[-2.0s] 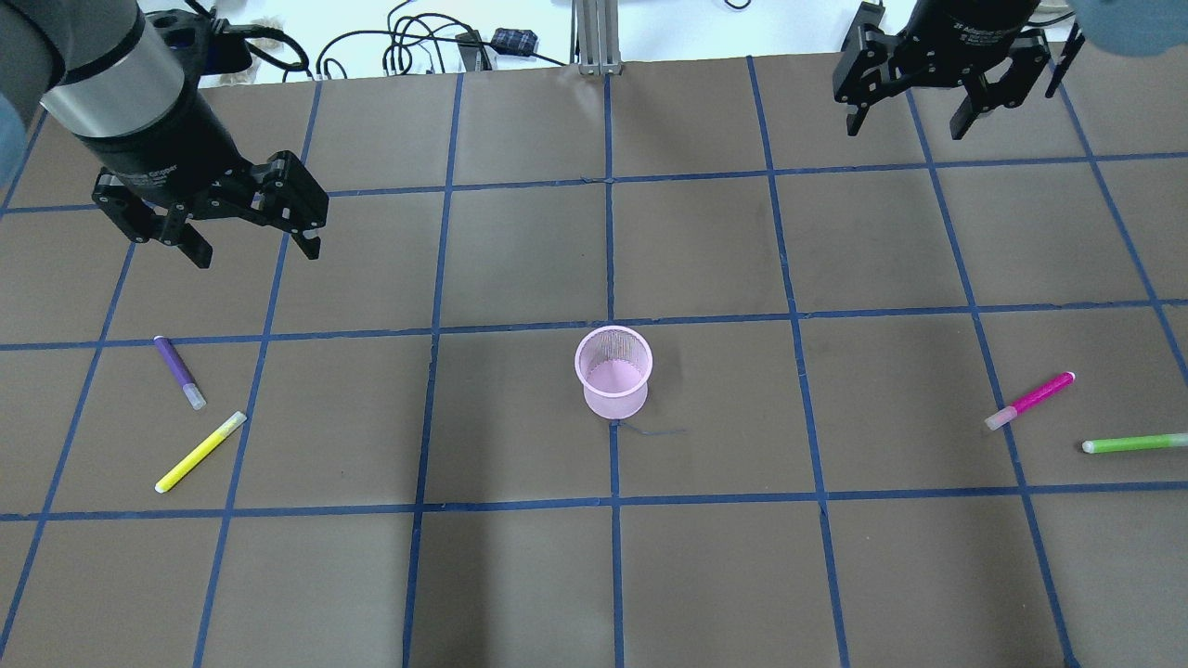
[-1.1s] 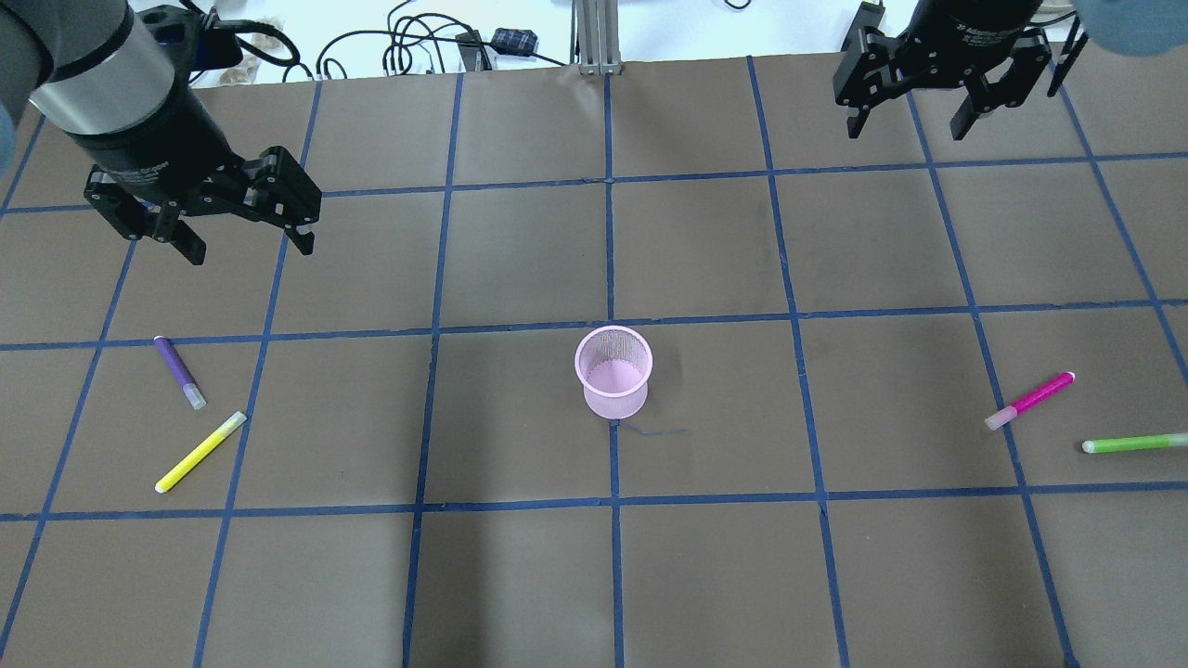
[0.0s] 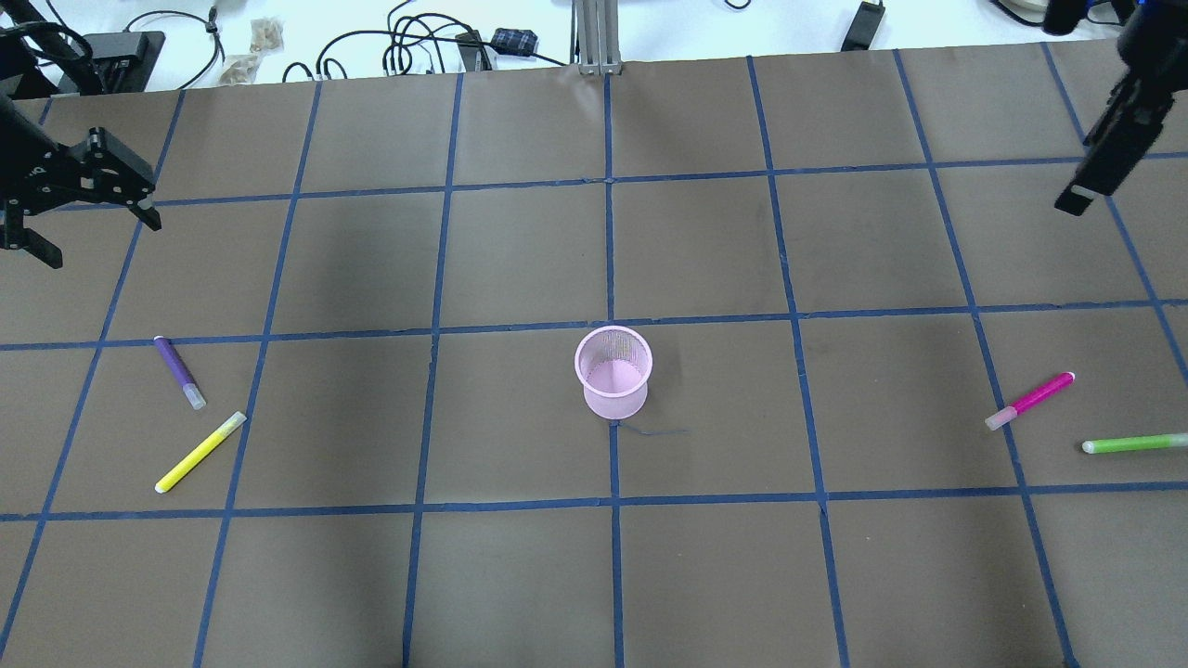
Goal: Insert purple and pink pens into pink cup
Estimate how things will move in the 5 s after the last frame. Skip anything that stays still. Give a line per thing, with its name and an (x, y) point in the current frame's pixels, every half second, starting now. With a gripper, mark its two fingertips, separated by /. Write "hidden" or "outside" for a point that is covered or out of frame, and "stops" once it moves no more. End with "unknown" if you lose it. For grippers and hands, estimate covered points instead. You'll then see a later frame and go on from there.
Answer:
purple pen: (180, 373) (180, 373) (180, 373) (180, 373) (180, 373) (180, 373) (180, 373) (178, 373) (162, 360) (143, 340) (173, 246)
pink pen: (1030, 401) (1030, 401) (1030, 401) (1030, 401) (1030, 401) (1030, 401) (1030, 401) (1029, 392) (1047, 368) (1051, 343) (893, 280)
robot's left gripper: (67, 260)/(158, 226) (52, 284)/(131, 247) (57, 311)/(129, 273) (83, 332)/(147, 296) (110, 352)/(169, 316) (132, 359)/(181, 328) (145, 360)/(183, 336) (161, 351)/(171, 344) (144, 335)/(155, 328) (106, 268)/(118, 262) (147, 209)/(161, 203)
robot's right gripper: (1069, 208)/(1095, 150) outside outside/(1167, 277) (1148, 379)/(1108, 319) (1107, 398)/(1068, 344) (1075, 397)/(1040, 350) (1066, 401)/(1035, 359) (1054, 384)/(1046, 373) (1077, 365)/(1069, 354) (1054, 312)/(1046, 300) (935, 271)/(930, 260)

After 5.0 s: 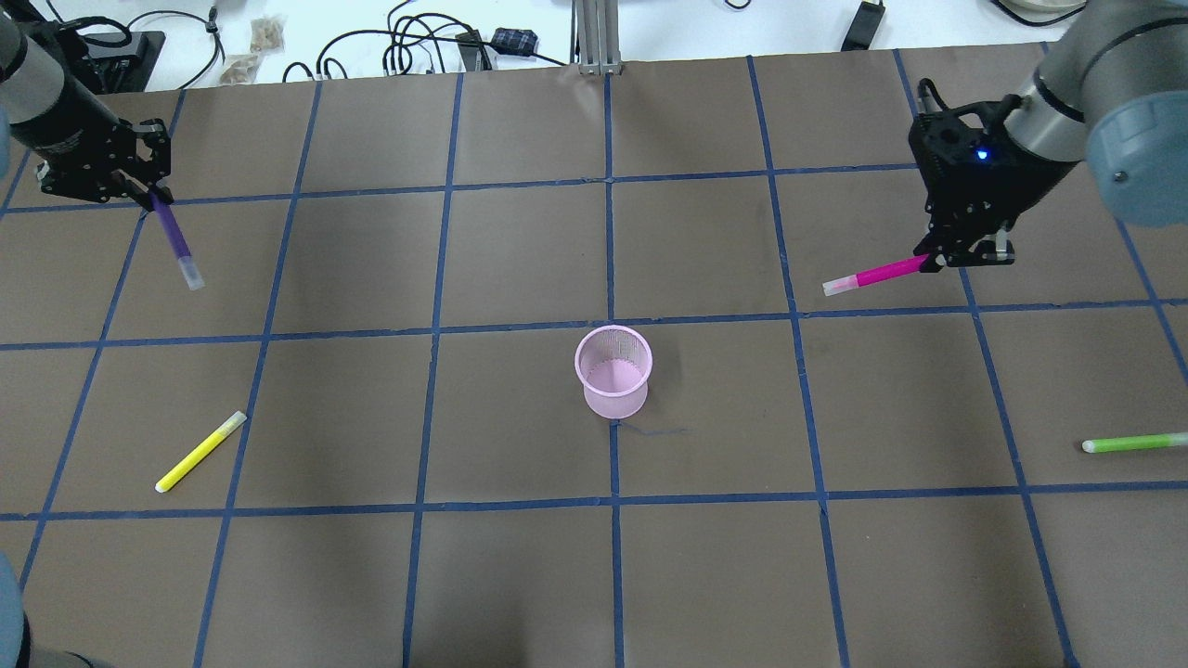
purple pen: (176, 238) (215, 222) (243, 210) (261, 209) (279, 208) (310, 205) (351, 206) (377, 208) hidden hidden hidden
pink pen: (878, 275) (777, 281) (711, 312) hidden hidden (621, 367) stops
robot's left gripper: (153, 206)/(167, 200) (191, 188)/(204, 182) (217, 175)/(231, 169) (239, 176)/(253, 169) (253, 177)/(266, 170) (284, 173)/(297, 166) (344, 171)/(357, 164) (432, 192)/(444, 184) (505, 218)/(516, 209) (540, 252)/(551, 243) (559, 282)/(570, 275)
robot's right gripper: (924, 270)/(920, 258) (825, 272)/(822, 259) (753, 307)/(751, 294) (701, 336)/(699, 323) (679, 344)/(676, 331) (682, 354)/(673, 302) (751, 289)/(747, 215) (869, 239)/(893, 168) (873, 217)/(950, 176) (860, 185)/(961, 185) (819, 193)/(918, 190)

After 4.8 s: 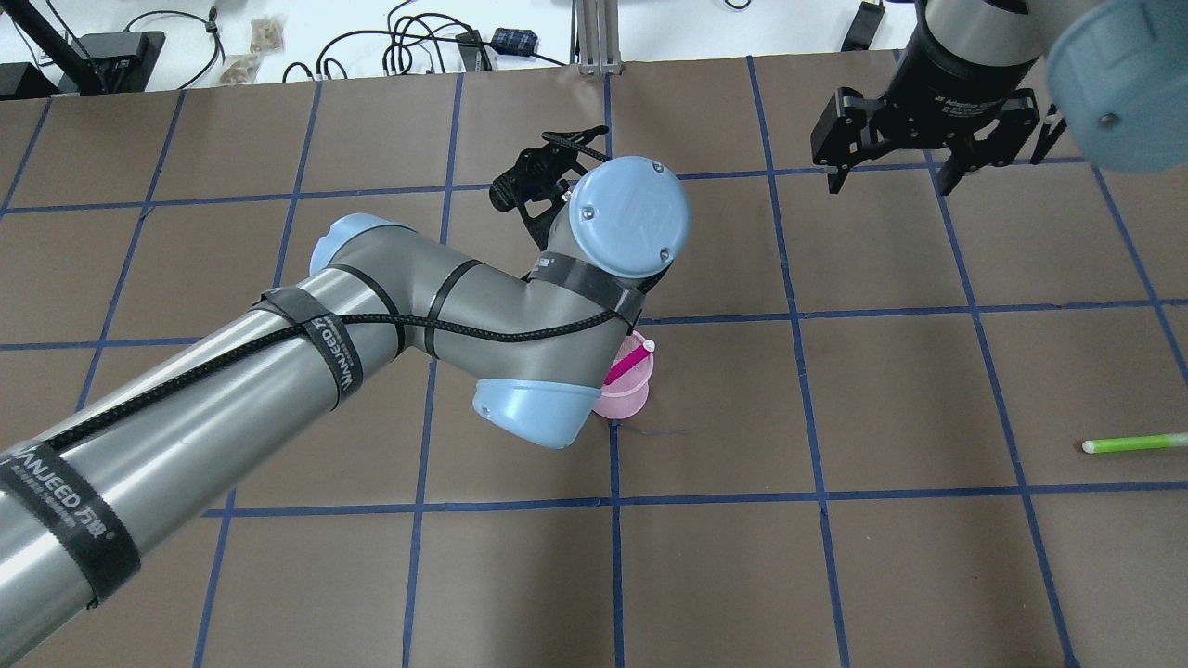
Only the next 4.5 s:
robot's left gripper: (553, 272)/(564, 264) (560, 287)/(571, 279) (560, 294)/(571, 286) (563, 309)/(593, 288) (540, 297)/(605, 260) (466, 265)/(539, 242) (334, 225)/(416, 205) (262, 232)/(349, 222) (251, 256)/(339, 258) (244, 262)/(333, 265)

